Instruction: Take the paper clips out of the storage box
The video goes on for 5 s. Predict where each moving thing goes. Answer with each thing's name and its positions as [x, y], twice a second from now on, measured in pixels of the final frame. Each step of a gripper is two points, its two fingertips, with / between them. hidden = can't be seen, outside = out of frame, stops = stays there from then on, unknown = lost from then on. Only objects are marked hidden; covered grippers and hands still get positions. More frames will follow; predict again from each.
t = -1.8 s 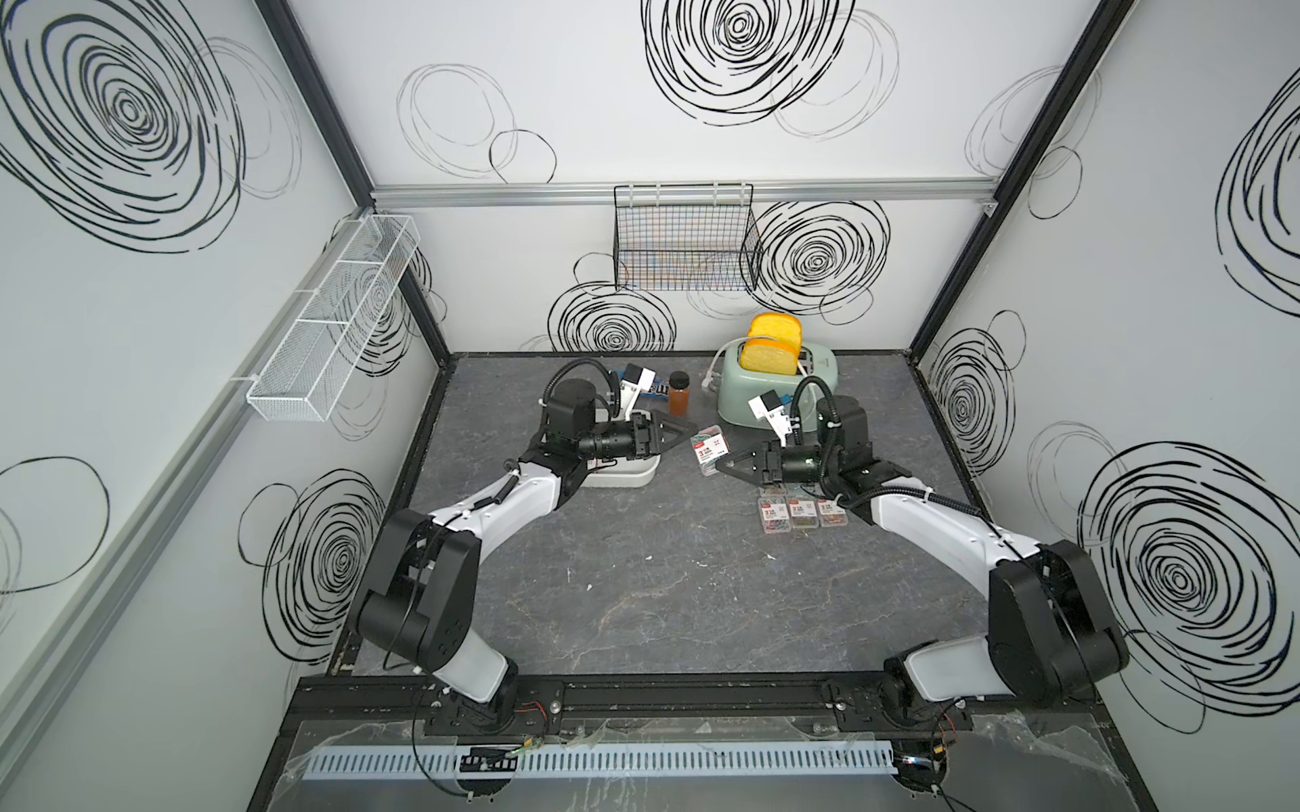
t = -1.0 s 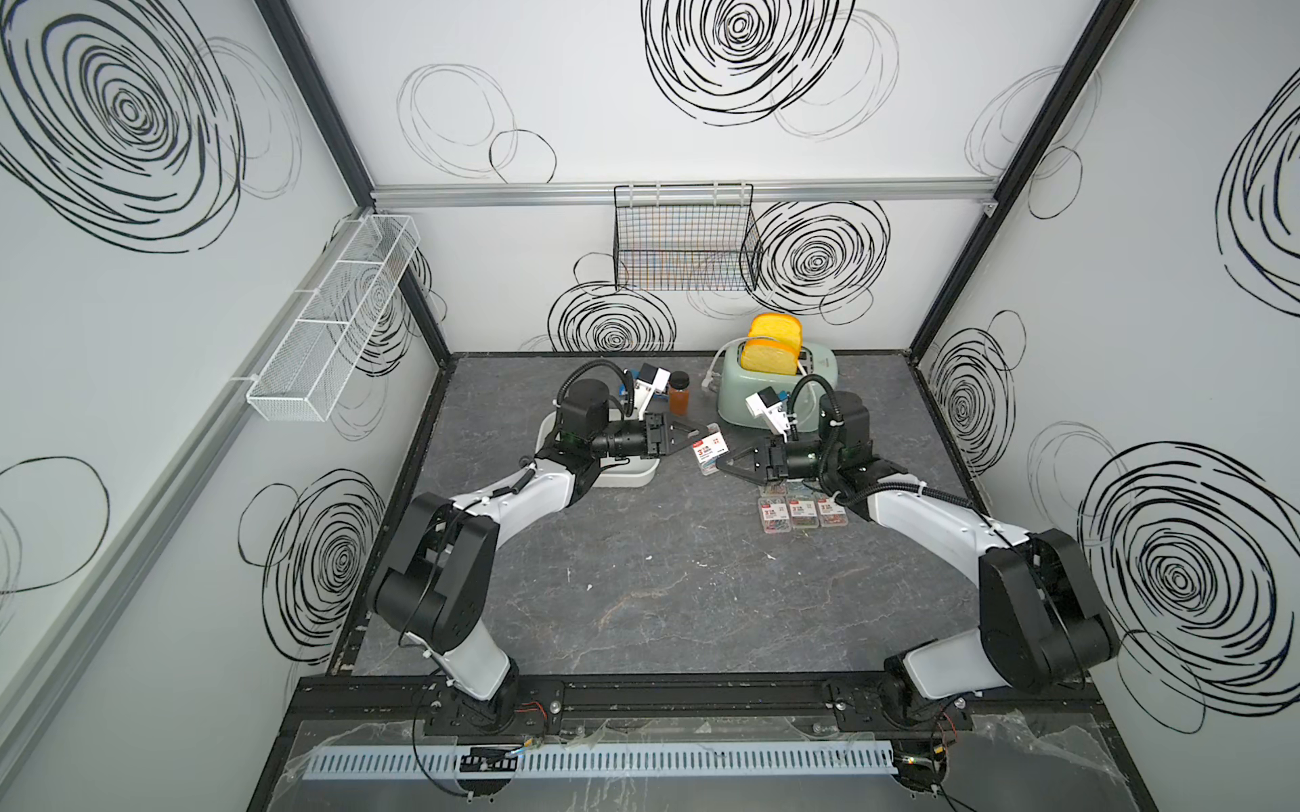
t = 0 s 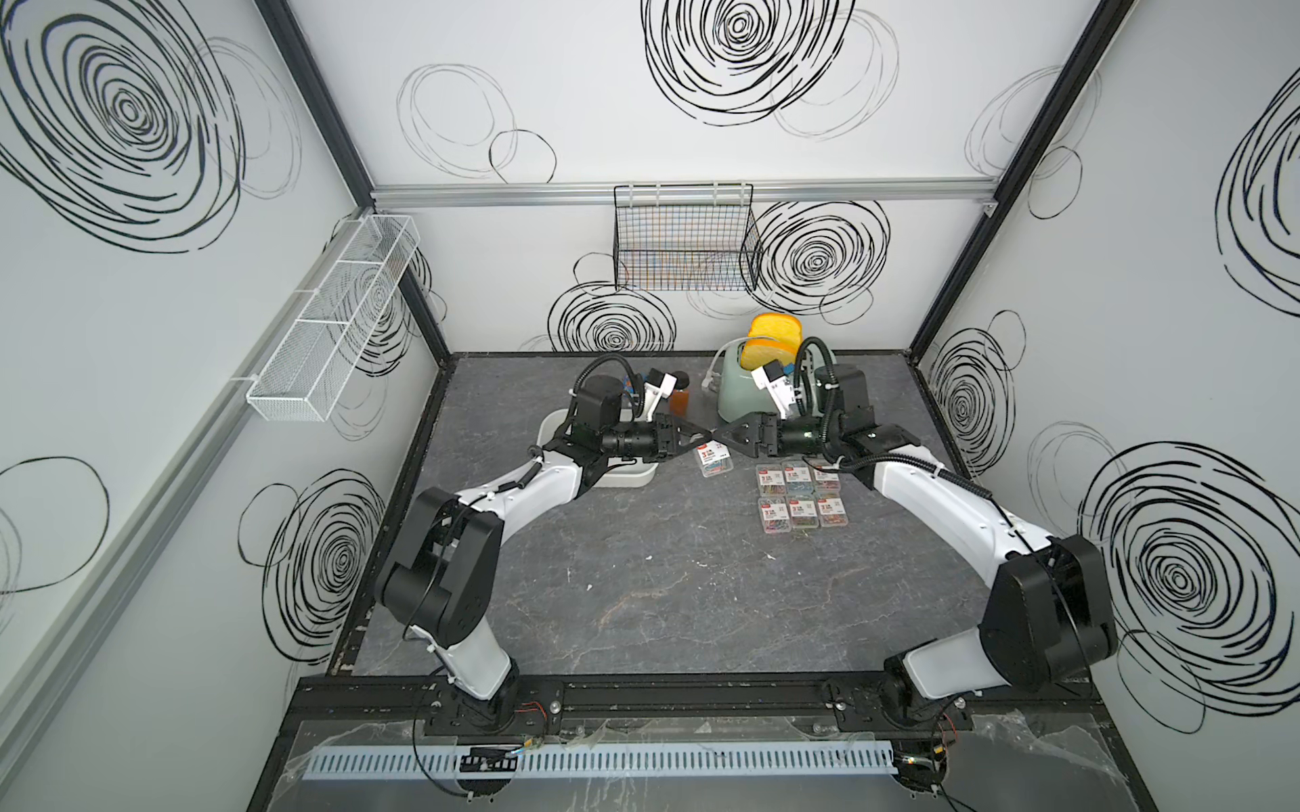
clear paper clip box: [713, 459] hidden hidden [772, 477] hidden hidden [803, 553] stops
right gripper: [715, 432]/[721, 443] [697, 459]/[707, 471] [723, 467]/[732, 480] [749, 476]/[758, 490] [769, 497]/[778, 511] [779, 523]/[786, 538] [784, 540]/[788, 554] stops

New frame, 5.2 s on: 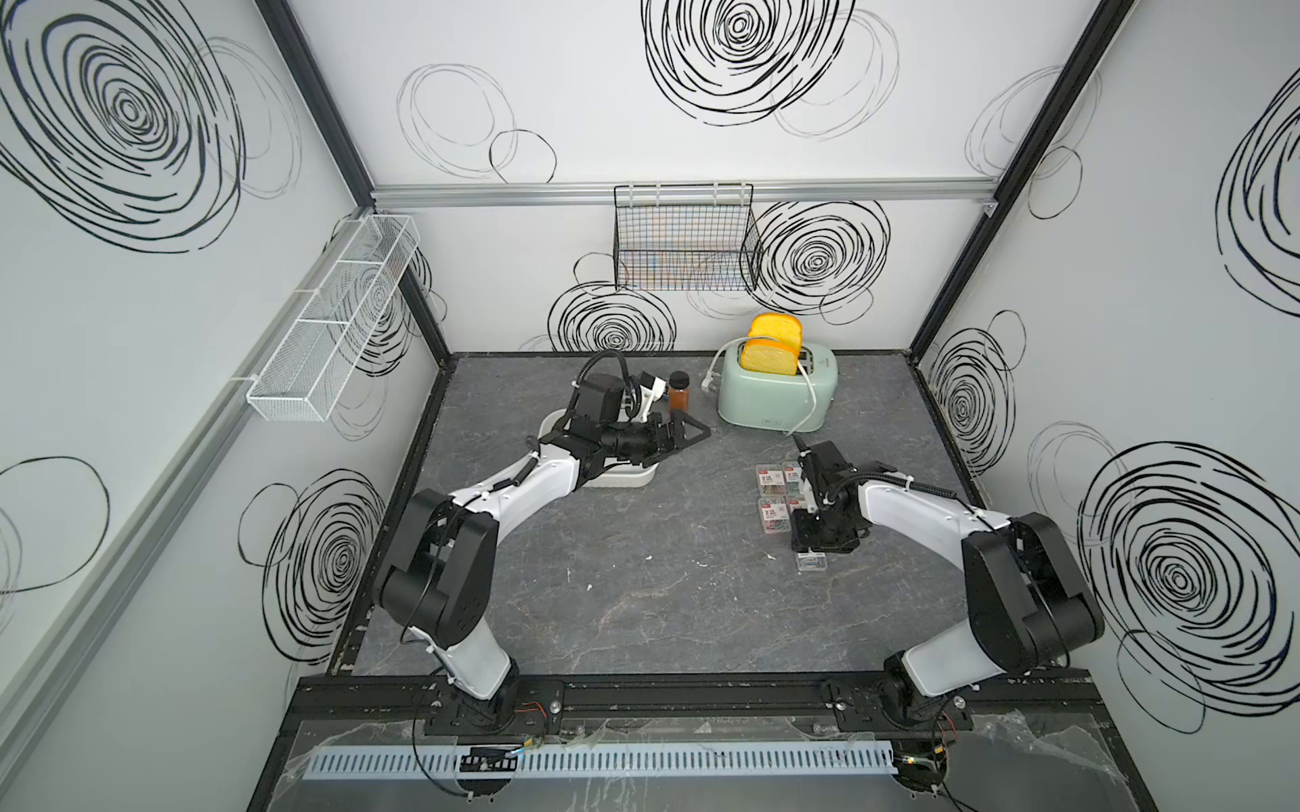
clear paper clip box: hidden hidden hidden [583, 461] [583, 461] [583, 461] hidden hidden [609, 449] [636, 463] [654, 471]
left gripper: [711, 432]/[705, 438] [711, 432]/[705, 438] [679, 428]/[674, 440] [648, 426]/[646, 445] [630, 442]/[628, 460] [618, 452]/[616, 469] [617, 457]/[615, 472] [619, 447]/[616, 462] [626, 432]/[624, 449] [653, 445]/[645, 460] [667, 453]/[658, 467]
right gripper: [792, 538]/[796, 552] [790, 538]/[794, 552] [769, 505]/[775, 519] [746, 479]/[755, 493] [737, 475]/[746, 489] [731, 473]/[743, 487] [730, 472]/[742, 486] [726, 468]/[739, 481] [719, 461]/[733, 473] [689, 465]/[704, 477] [663, 471]/[679, 483]

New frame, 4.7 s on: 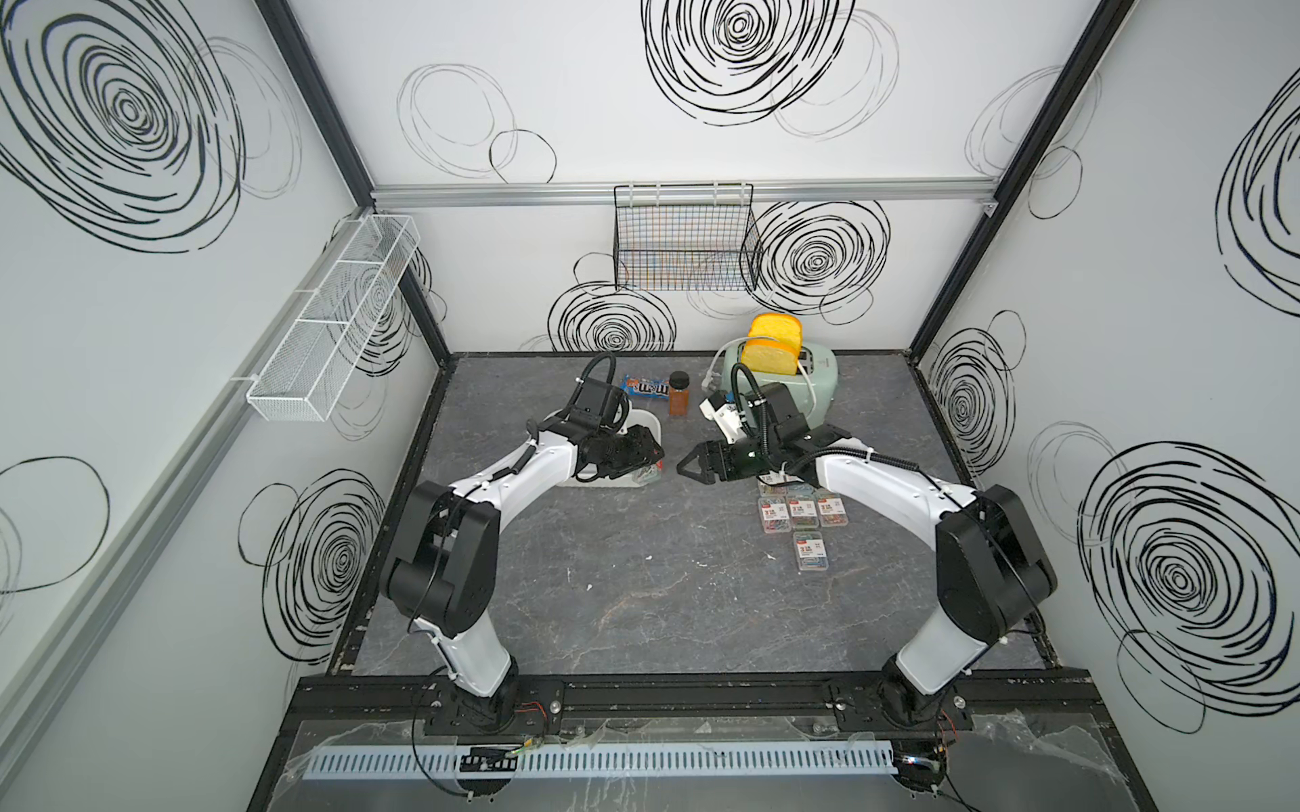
clear paper clip box: [646, 469] [660, 472] [664, 473] [671, 460] [693, 444] [703, 453] [706, 459] stops
left gripper: [664, 451]/[654, 465] [669, 454]/[661, 468] [675, 455]/[665, 469] [680, 447]/[668, 464] [677, 427]/[668, 440] [690, 428]/[682, 440] [703, 439]/[693, 452] [706, 445]/[696, 457] [708, 444]/[699, 455] stops
right gripper: [676, 467]/[693, 479] [654, 474]/[671, 486] [648, 477]/[665, 490] [658, 471]/[671, 485] [688, 453]/[697, 465] [701, 461]/[708, 472] [706, 465]/[712, 477] [703, 464]/[710, 474] [708, 459]/[715, 469] [712, 462]/[718, 472] [705, 468]/[714, 480]

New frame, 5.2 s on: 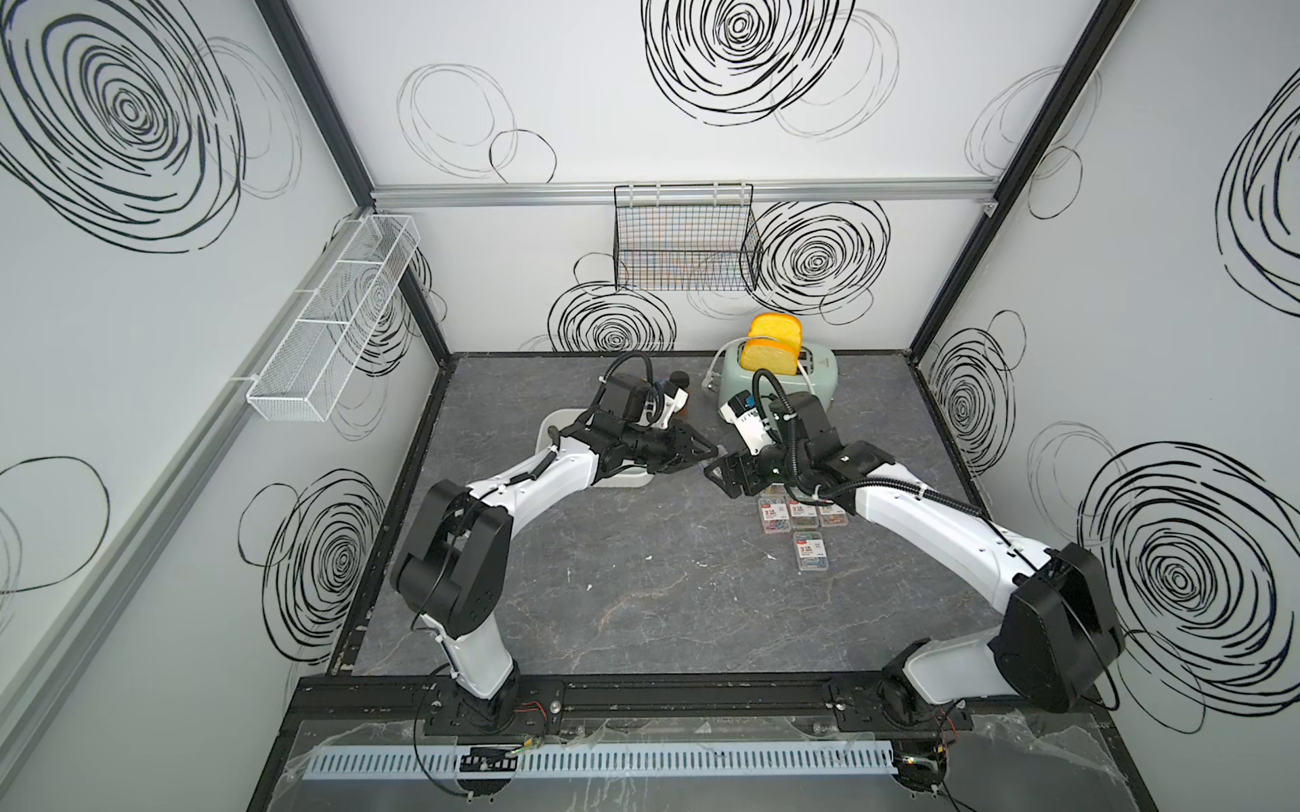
clear paper clip box: [715, 459] [717, 463] [766, 459] hidden hidden hidden hidden hidden hidden hidden hidden
right gripper: [703, 471]/[713, 483] [705, 473]/[717, 485] [752, 465]/[762, 477] [780, 479]/[789, 493] [773, 495]/[782, 511] [768, 517]/[778, 534] [766, 542]/[774, 560] [764, 550]/[772, 568] [762, 550]/[769, 568] [746, 554]/[753, 572] [726, 559]/[734, 577]

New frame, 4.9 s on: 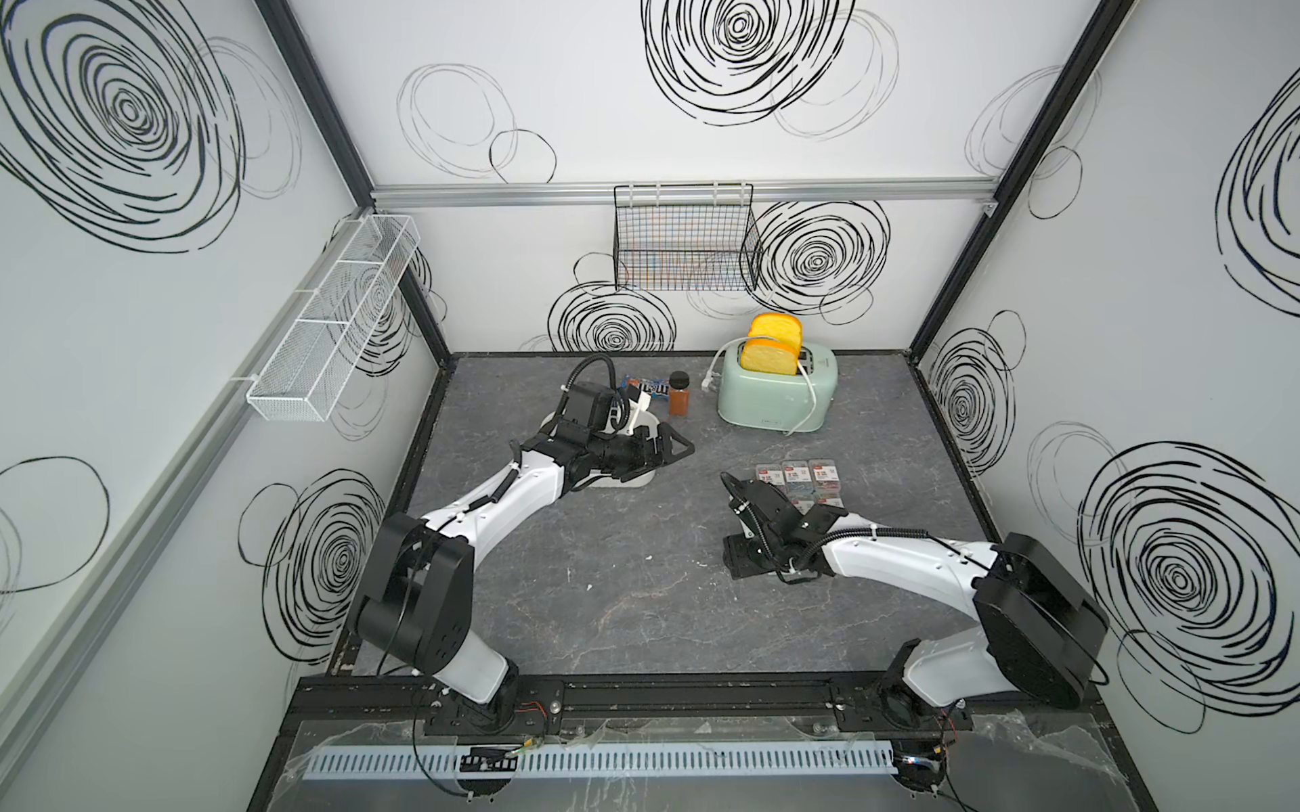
left gripper: [695, 447]/[689, 455] [695, 447]/[689, 455] [695, 447]/[689, 455] [695, 447]/[689, 455] [695, 447]/[689, 455] [695, 448]/[689, 456] [695, 449]/[689, 457] [695, 449]/[689, 457] [671, 433]/[663, 445] [648, 424]/[644, 438] [625, 425]/[623, 441]
right gripper: [725, 558]/[733, 577] [729, 562]/[737, 581] [728, 557]/[734, 576] [734, 551]/[738, 570] [742, 547]/[746, 565] [748, 546]/[752, 564] [752, 546]/[756, 564] [756, 546]/[760, 564] [738, 518]/[744, 535] [723, 477]/[731, 493] [722, 464]/[733, 479]

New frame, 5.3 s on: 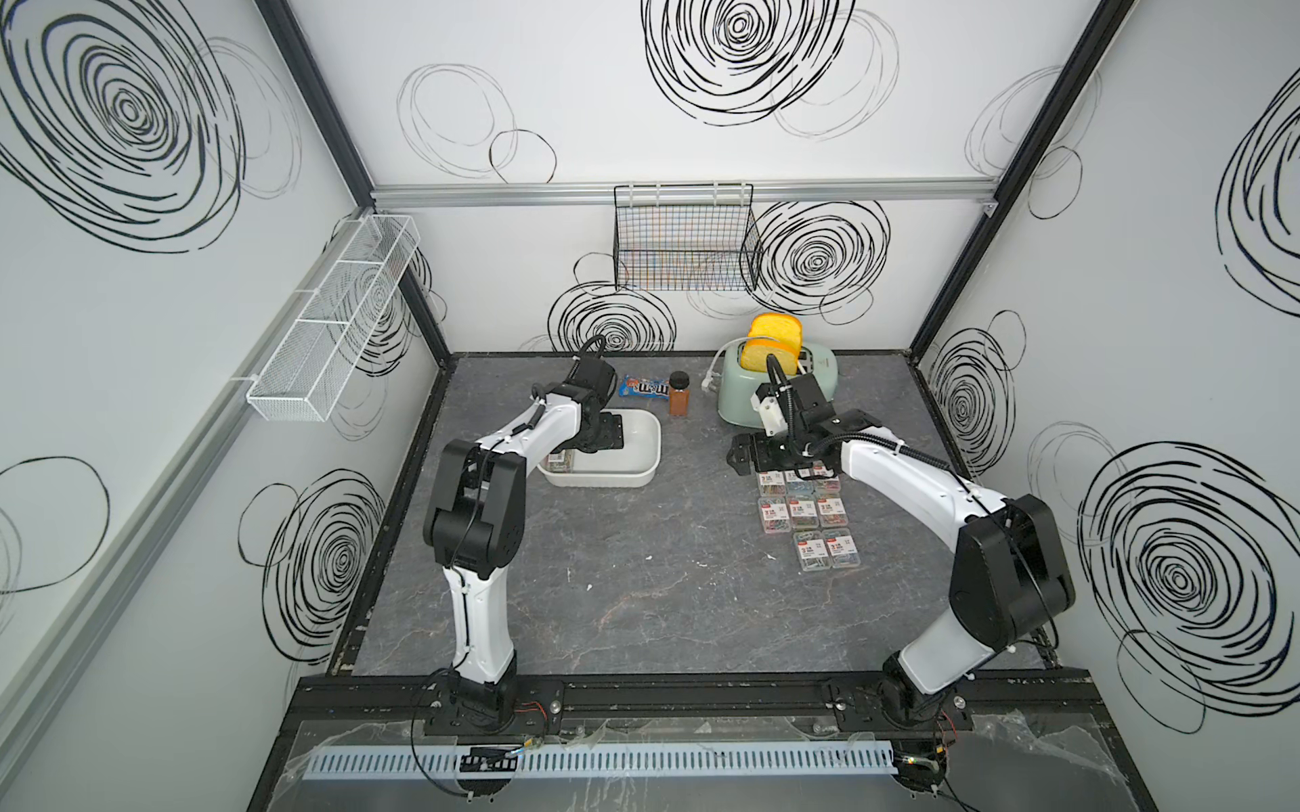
clear paper clip box: [559, 459] [559, 459] hidden hidden hidden hidden [644, 424] [663, 415] [682, 409] [692, 406] [698, 405]
left gripper: [615, 434]/[613, 451] [600, 450]/[592, 464] [596, 453]/[588, 466] [601, 456]/[593, 469] [605, 457]/[596, 471] [603, 457]/[595, 471] [644, 425]/[636, 439] [674, 404]/[664, 417] [691, 397]/[681, 411] stops
right gripper: [727, 459]/[739, 473] [729, 459]/[741, 473] [731, 463]/[743, 477] [732, 465]/[745, 479] [732, 464]/[745, 478] [729, 463]/[743, 477] [709, 449]/[723, 460] [694, 430]/[707, 441] [683, 421]/[697, 432] stops

